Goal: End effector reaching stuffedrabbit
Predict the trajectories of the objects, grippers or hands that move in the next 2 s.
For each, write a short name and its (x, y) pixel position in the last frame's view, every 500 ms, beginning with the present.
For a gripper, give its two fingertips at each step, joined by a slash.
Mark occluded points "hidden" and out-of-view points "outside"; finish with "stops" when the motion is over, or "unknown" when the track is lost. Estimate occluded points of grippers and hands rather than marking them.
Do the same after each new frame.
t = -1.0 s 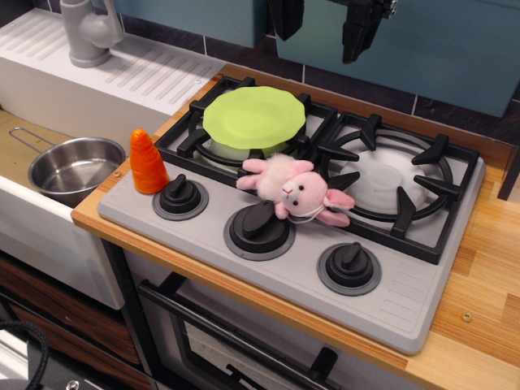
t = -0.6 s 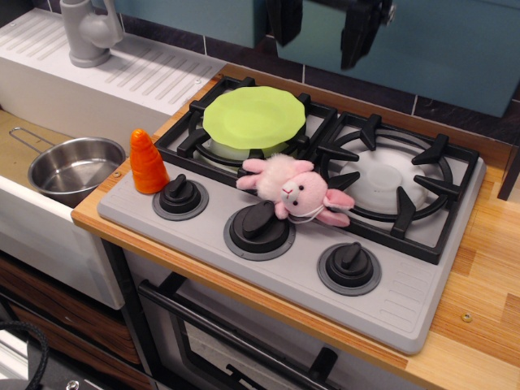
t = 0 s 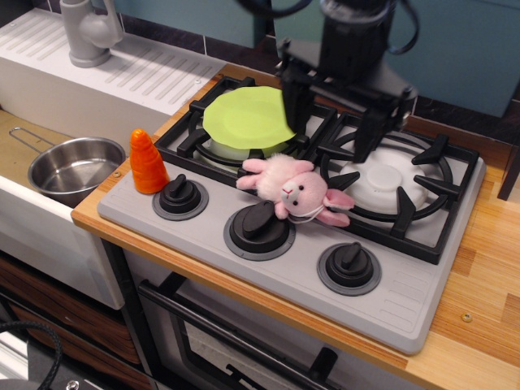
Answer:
black robot gripper: (296, 133)/(359, 162) (277, 152)/(338, 182) (275, 174)/(335, 204) (274, 180)/(335, 209) (274, 185)/(335, 215)

